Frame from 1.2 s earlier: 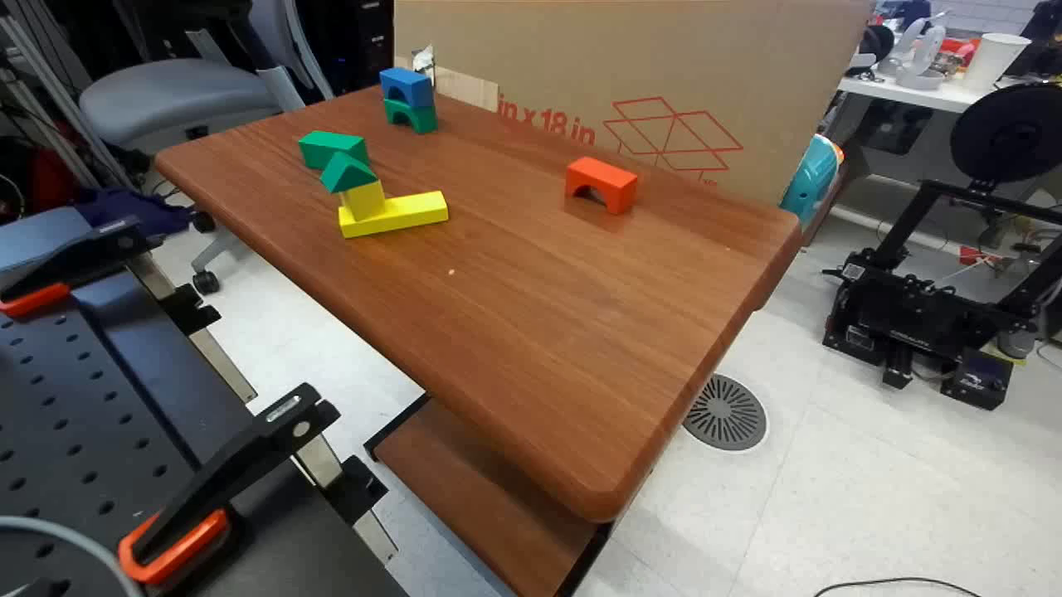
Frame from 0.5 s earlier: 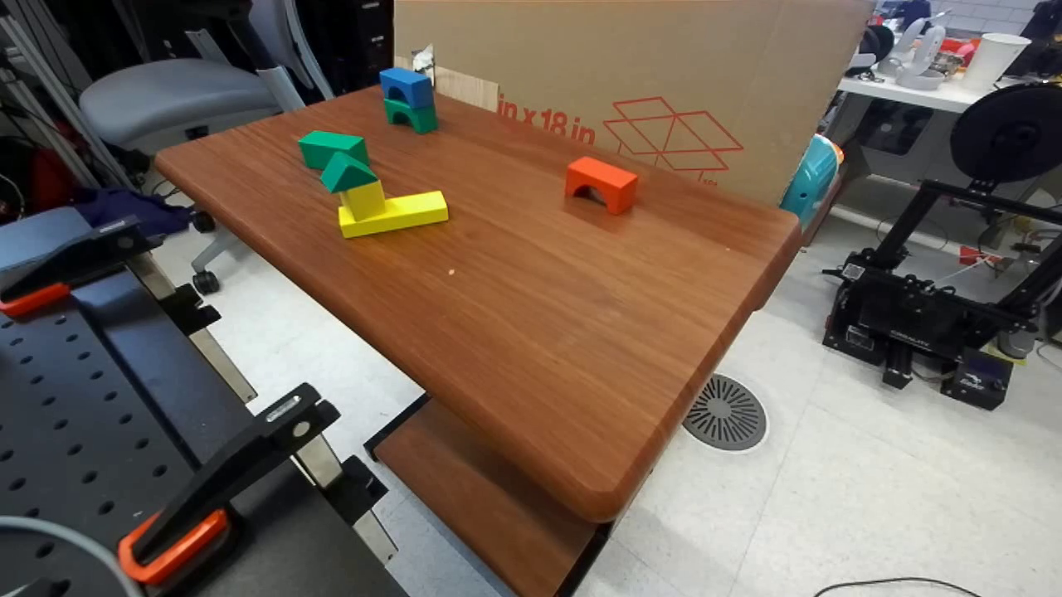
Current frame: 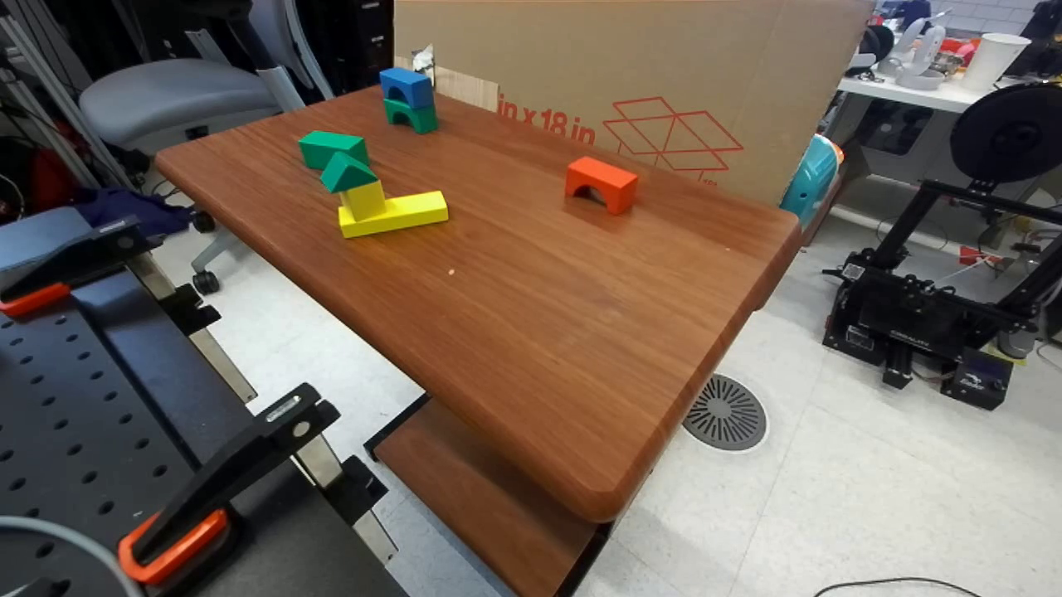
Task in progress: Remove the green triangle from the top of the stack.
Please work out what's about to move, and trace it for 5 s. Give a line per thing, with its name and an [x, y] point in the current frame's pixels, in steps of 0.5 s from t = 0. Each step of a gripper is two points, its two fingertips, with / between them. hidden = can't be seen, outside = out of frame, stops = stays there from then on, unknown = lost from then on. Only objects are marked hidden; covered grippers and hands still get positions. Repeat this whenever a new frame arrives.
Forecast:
green triangular block: [348, 172] [348, 172] [348, 172] [348, 172] [348, 172] [348, 172] [348, 172] [343, 172] [336, 168] [351, 156] [430, 132]
gripper: outside outside outside [269, 46]/[131, 30] [355, 132]/[256, 101] [372, 149]/[290, 119] [383, 163]/[311, 134] [376, 172]/[311, 149] [358, 176]/[332, 167] [365, 155]/[340, 145] [445, 86]/[416, 72]

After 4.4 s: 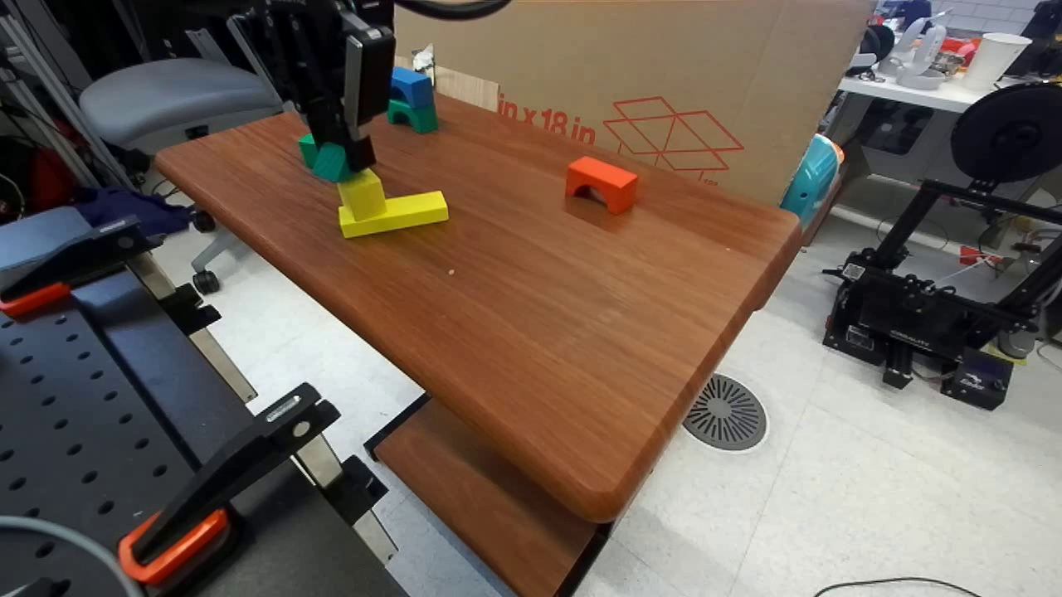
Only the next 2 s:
green triangular block: [335, 161] [414, 137] [493, 113] [526, 207] [546, 242]
gripper: [361, 166]/[336, 158] [421, 91]/[393, 78] [519, 125]/[488, 110] [546, 222]/[517, 205] [571, 252]/[541, 236]

